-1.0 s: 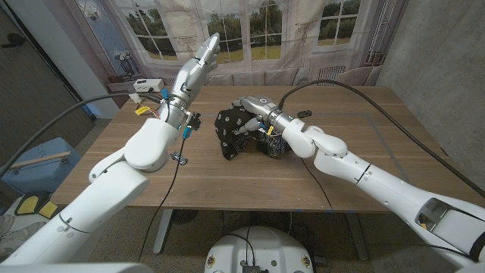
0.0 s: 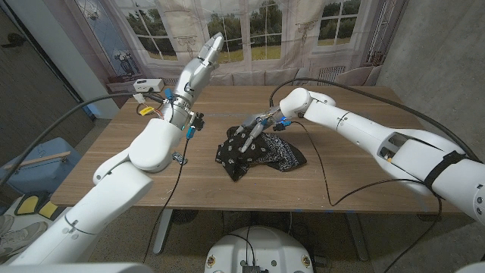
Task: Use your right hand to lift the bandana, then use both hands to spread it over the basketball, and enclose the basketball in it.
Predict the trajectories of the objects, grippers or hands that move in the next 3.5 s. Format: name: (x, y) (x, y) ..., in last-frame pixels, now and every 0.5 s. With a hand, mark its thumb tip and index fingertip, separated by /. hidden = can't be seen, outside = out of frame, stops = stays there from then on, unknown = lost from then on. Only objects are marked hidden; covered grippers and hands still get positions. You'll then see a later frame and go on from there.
black paisley bandana: (257, 152) (256, 146) (252, 134) (249, 136) stops
left robot hand: (217, 61)/(222, 36) (220, 61)/(225, 37) (221, 61)/(227, 37) (221, 61)/(227, 36) (220, 60)/(225, 41) (216, 63)/(220, 48) (208, 74)/(212, 57) (205, 80)/(208, 65)
right robot hand: (242, 151)/(235, 134) (241, 147)/(233, 129) (239, 140)/(230, 118) (230, 125)/(231, 110) (231, 106)/(231, 93) (238, 87)/(237, 76) (245, 74)/(246, 65) (249, 69)/(251, 61)

